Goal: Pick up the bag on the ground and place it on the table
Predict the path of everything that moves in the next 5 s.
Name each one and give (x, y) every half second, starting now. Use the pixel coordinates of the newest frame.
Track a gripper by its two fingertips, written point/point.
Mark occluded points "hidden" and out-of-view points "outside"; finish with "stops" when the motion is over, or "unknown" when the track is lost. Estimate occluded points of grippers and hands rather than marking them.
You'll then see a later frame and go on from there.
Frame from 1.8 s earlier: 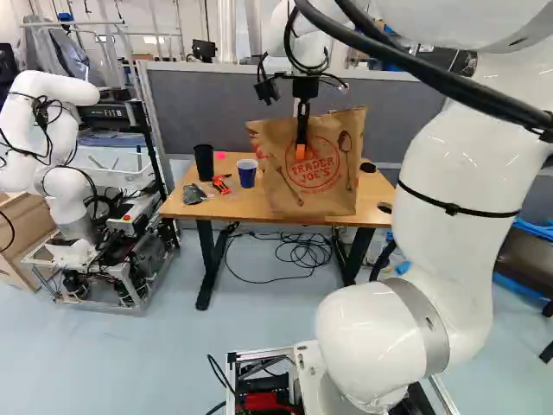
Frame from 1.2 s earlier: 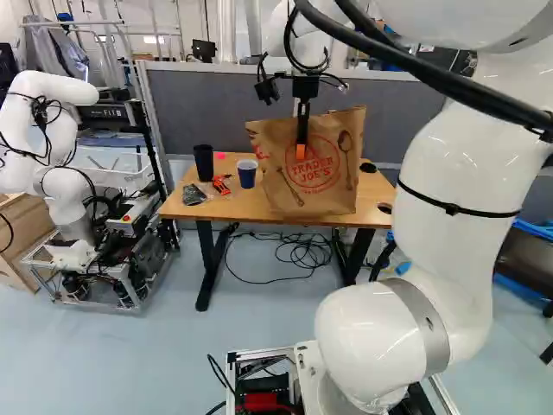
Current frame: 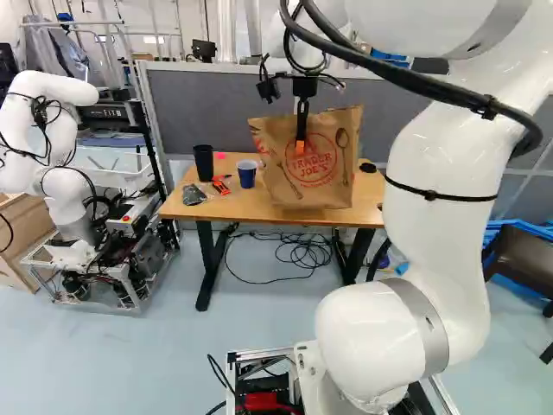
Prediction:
brown Trader Joe's paper bag: (308, 159) (305, 167) stops
robot's right gripper: (298, 153)/(298, 153) (297, 160)/(297, 160) (295, 165)/(295, 164) (294, 167)/(296, 159) (293, 161)/(297, 147) (294, 152)/(298, 137) (295, 142)/(300, 126) (296, 132)/(301, 115) stops

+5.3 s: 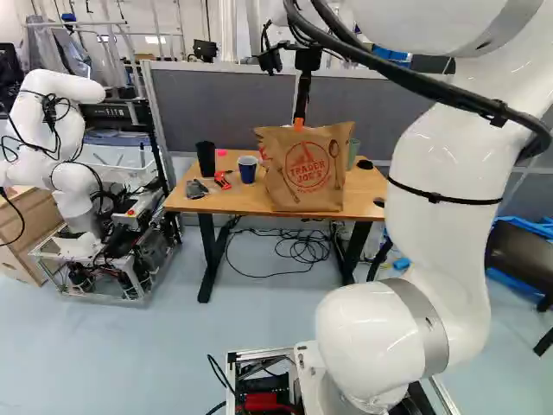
robot's right gripper: (296, 132)/(301, 115) (296, 132)/(301, 115) (296, 133)/(301, 116) (294, 137)/(301, 118) (290, 143)/(302, 123) (286, 151)/(302, 130) (283, 160)/(304, 140) (281, 168)/(308, 151) (281, 175)/(313, 162) (282, 179)/(317, 171) (284, 183)/(320, 179)

